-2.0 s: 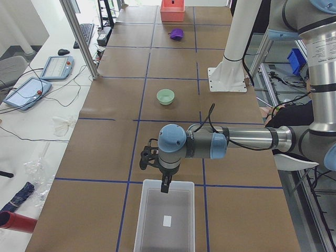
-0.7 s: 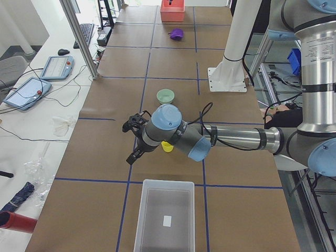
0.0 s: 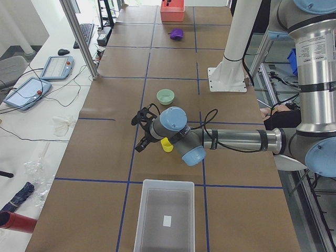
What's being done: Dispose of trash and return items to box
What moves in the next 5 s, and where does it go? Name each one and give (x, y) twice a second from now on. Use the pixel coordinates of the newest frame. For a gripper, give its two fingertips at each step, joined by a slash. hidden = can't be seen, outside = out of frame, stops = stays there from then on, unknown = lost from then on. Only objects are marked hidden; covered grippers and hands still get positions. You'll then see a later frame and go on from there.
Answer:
yellow cup: (167, 145) (167, 145) (168, 145) (168, 144) (169, 144) (169, 145) (165, 167) (167, 177) (168, 187) (171, 202) (172, 216)
robot's left gripper: (139, 147)/(151, 134) (154, 150)/(159, 136) (161, 148)/(163, 138) (164, 151)/(165, 143) (166, 146)/(166, 145) (167, 149)/(167, 148) (161, 170)/(161, 169) (159, 196)/(159, 196) (164, 201)/(164, 200) (169, 195)/(169, 194) (168, 197)/(173, 190)

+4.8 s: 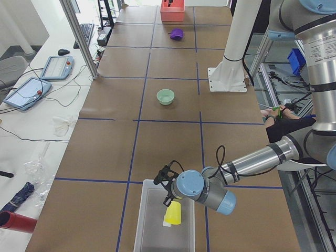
yellow cup: (173, 213) (170, 219) stops
purple cloth: (176, 34) (176, 34) (176, 34) (176, 34) (176, 34) (176, 33) (175, 33) (173, 23) (171, 10) (172, 8) (174, 9)
robot's left gripper: (169, 195)/(172, 192) (164, 192)/(171, 184) (148, 178)/(160, 164) (144, 171)/(157, 157) (143, 169)/(156, 156) (143, 169)/(156, 156) (144, 170)/(156, 156) (144, 170)/(156, 157) (142, 166)/(154, 152) (139, 159)/(150, 144) (141, 143)/(149, 129)
robot's right gripper: (170, 8)/(166, 3) (169, 8)/(166, 3) (168, 9)/(165, 5) (173, 22)/(170, 18) (177, 35)/(174, 30) (180, 41)/(177, 35) (177, 37)/(177, 37) (172, 26)/(172, 25) (170, 3)/(170, 3) outside outside

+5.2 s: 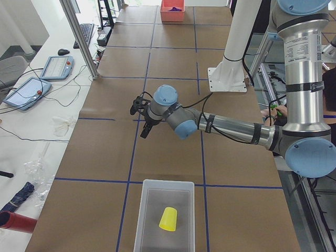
light green bowl: hidden (165, 97) (165, 97) (165, 95) (165, 93) (164, 94) (160, 122) (155, 149) (151, 175) (158, 186) (165, 197)
robot's left gripper: (143, 136)/(150, 122) (150, 117)/(155, 104) (161, 104)/(160, 94) (167, 103)/(165, 97) (168, 103)/(168, 101) (165, 98)/(165, 98) (148, 99)/(148, 98) (137, 135)/(137, 135) (140, 183)/(141, 183) (153, 201)/(154, 200) (157, 205)/(158, 204)

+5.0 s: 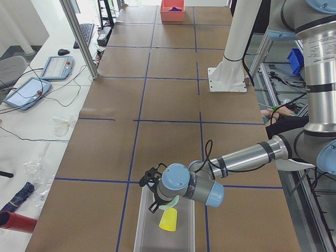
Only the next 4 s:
yellow cup: (169, 219) (172, 226) (174, 231) (172, 235) (171, 239) (171, 239) (172, 238) (173, 234) (176, 227)
light green bowl: (166, 198) (161, 201) (159, 202) stops
robot's left gripper: (157, 204)/(158, 204) (152, 204)/(161, 195) (138, 186)/(150, 172) (145, 185)/(154, 168) (160, 187)/(166, 168) (155, 187)/(162, 169) (148, 187)/(156, 169) (150, 189)/(157, 171) (151, 191)/(158, 172)
robot's right gripper: outside outside outside (176, 3)/outside stops

